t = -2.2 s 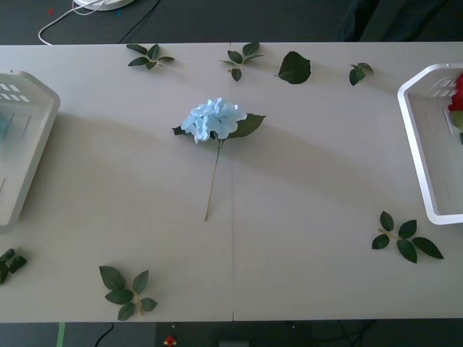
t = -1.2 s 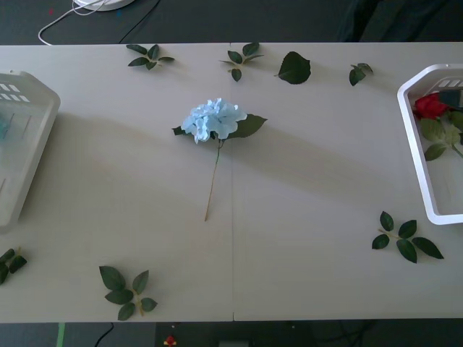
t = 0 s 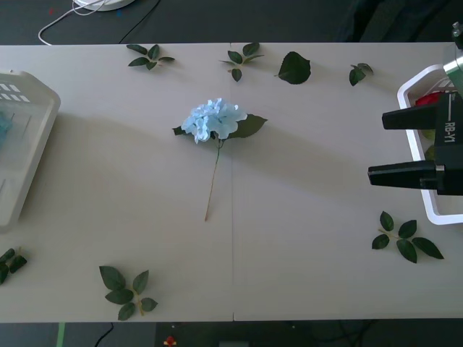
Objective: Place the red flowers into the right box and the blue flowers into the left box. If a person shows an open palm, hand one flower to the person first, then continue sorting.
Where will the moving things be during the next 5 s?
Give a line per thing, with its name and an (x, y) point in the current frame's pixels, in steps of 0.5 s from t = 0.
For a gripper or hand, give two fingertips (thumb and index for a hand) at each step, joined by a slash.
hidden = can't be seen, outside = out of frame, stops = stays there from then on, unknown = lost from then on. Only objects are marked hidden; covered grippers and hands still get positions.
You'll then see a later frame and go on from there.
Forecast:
blue hydrangea: (218, 132) (218, 132) (218, 132) (218, 132) (218, 132) (218, 132) (217, 132) (211, 130) (197, 122) (160, 98) (140, 99)
person's hand: outside outside outside outside outside (285, 15)/(294, 58) (284, 18)/(298, 61) (288, 21)/(303, 64) (291, 23)/(305, 66) (287, 25)/(300, 68) (284, 26)/(296, 68)
robot's left gripper: outside outside (25, 29)/outside (171, 110)/(135, 120) (223, 150)/(186, 148) (226, 161)/(191, 158) (222, 162)/(192, 158) (204, 160)/(203, 160) (196, 153)/(196, 153) (145, 63)/(144, 63) (145, 45)/(144, 45)

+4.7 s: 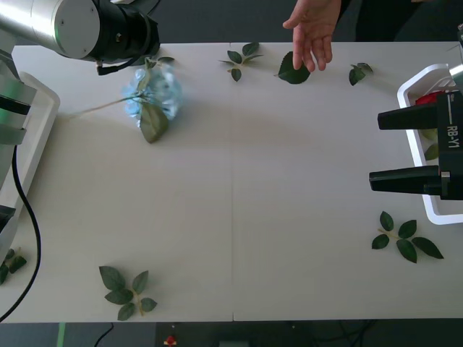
blue hydrangea: (146, 99) (135, 98) stops
robot's left gripper: (145, 44)/(145, 44) (141, 44)/(141, 44) (99, 37)/(99, 37) (19, 29)/(19, 29) outside (22, 61)/(22, 61) (97, 91)/(92, 82) (100, 114)/(82, 80) (93, 120)/(74, 87) (98, 131)/(78, 102) (123, 125)/(104, 96)

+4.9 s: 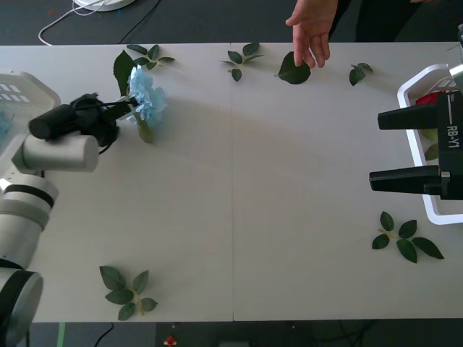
blue hydrangea: (135, 98) (135, 98) (139, 101) (123, 88) (119, 69) (129, 48) (147, 19) (149, 6) (138, 7) (127, 7) (130, 9)
person's hand: (287, 22)/(298, 65) (287, 22)/(297, 64) (288, 22)/(299, 64) (286, 21)/(297, 63) (284, 22)/(294, 64) (283, 23)/(293, 65) (279, 23)/(288, 64) (251, 19)/(261, 51) (206, 12)/(220, 30) (162, 4)/(179, 9) (151, 3)/(170, 4)
robot's left gripper: (117, 126)/(97, 97) (126, 124)/(107, 96) (120, 110)/(119, 109) (113, 101)/(113, 101) (100, 91)/(100, 91) (127, 72)/(126, 72) (135, 25)/(135, 25) outside outside stops

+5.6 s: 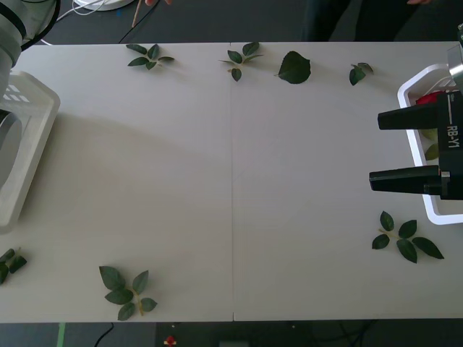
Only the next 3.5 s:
blue hydrangea: (137, 11) (159, 14) (182, 18) hidden hidden hidden hidden hidden
person's hand: (148, 4)/(169, 3) (166, 8)/(186, 6) (184, 11)/(203, 9) outside outside outside outside outside
robot's left gripper: outside outside outside outside outside (141, 44)/(115, 38) (141, 99)/(108, 77) (144, 130)/(111, 106)

